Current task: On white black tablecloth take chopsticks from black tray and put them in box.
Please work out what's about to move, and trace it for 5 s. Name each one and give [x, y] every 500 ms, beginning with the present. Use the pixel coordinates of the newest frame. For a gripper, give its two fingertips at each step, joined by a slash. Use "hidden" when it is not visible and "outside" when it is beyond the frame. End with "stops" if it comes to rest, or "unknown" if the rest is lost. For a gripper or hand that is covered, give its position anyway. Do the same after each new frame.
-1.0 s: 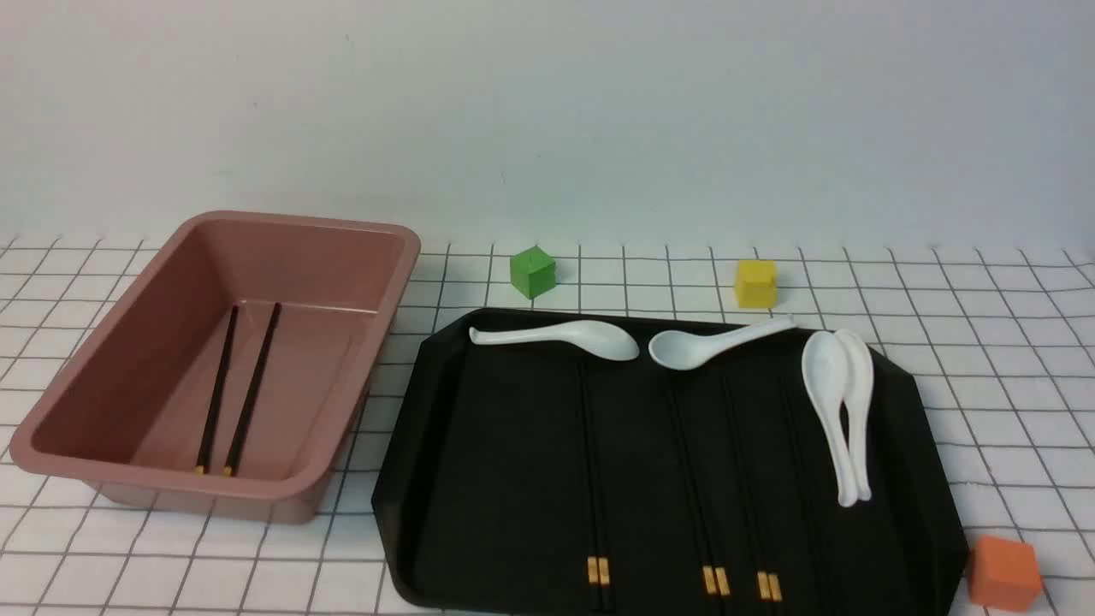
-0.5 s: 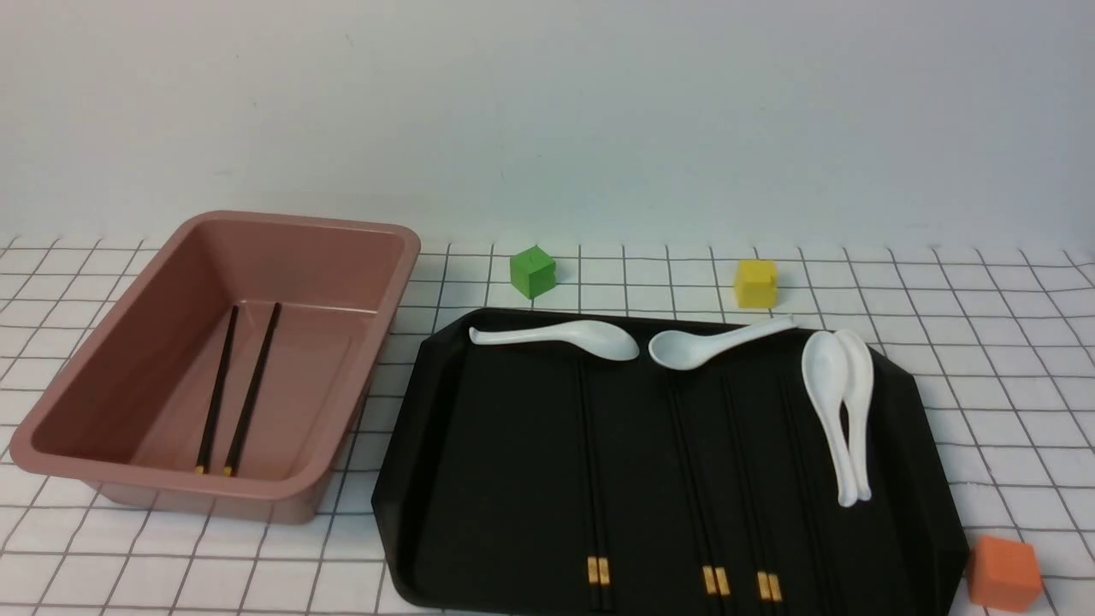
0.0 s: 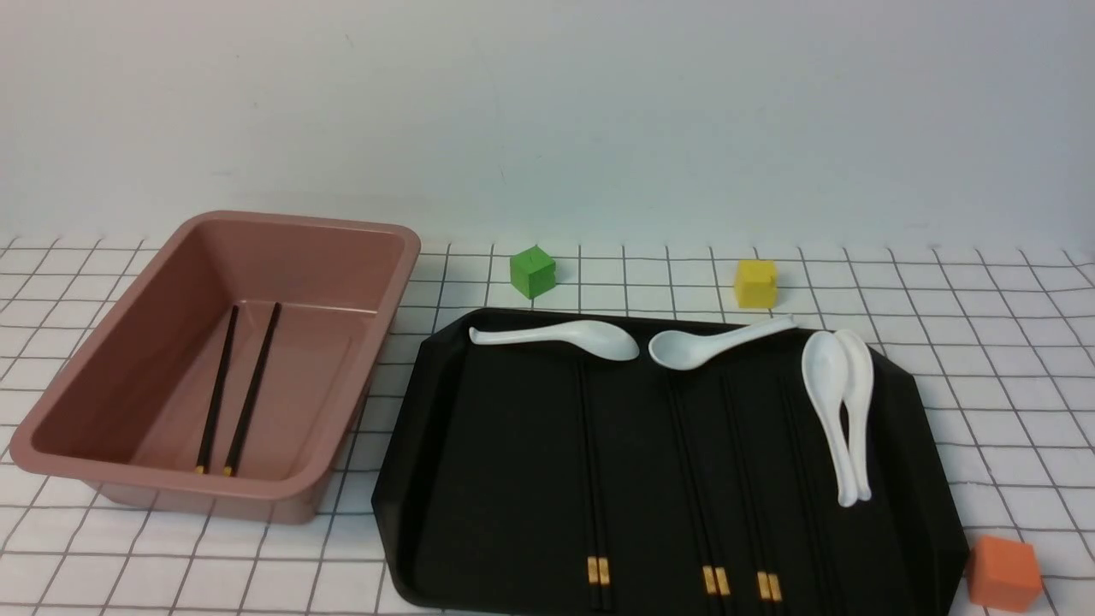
black chopstick with gold band: [589, 483] [589, 483] [589, 483] [589, 483] [589, 483] [577, 466] [549, 423] [520, 381] [404, 338] [264, 347] [269, 399]
black chopstick with gold band: [597, 483] [597, 483] [597, 483] [597, 483] [597, 483] [586, 466] [559, 423] [531, 381] [416, 338] [279, 346] [293, 396]
robot's left gripper: outside outside outside outside [448, 541]/[450, 540] [572, 523]/[619, 516] [571, 537]/[612, 535] [571, 524]/[589, 523] [358, 311]/[378, 308] [274, 371]/[293, 369] [239, 315]/[276, 315]

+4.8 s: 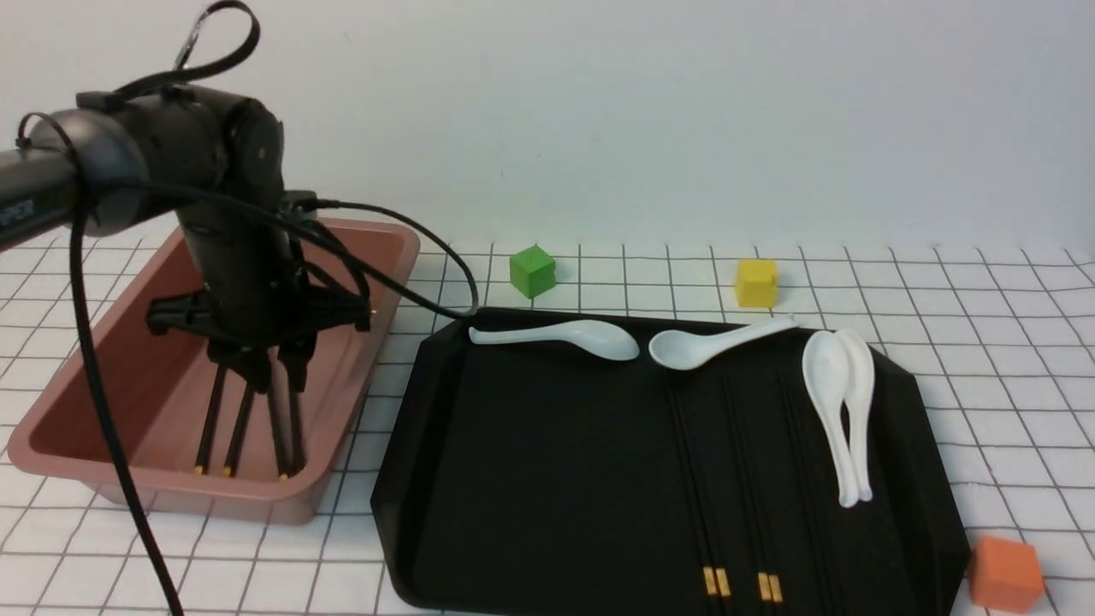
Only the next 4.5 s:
robot's left gripper: [269, 382]/[301, 381] [133, 243]/[136, 243] outside outside outside outside outside stops

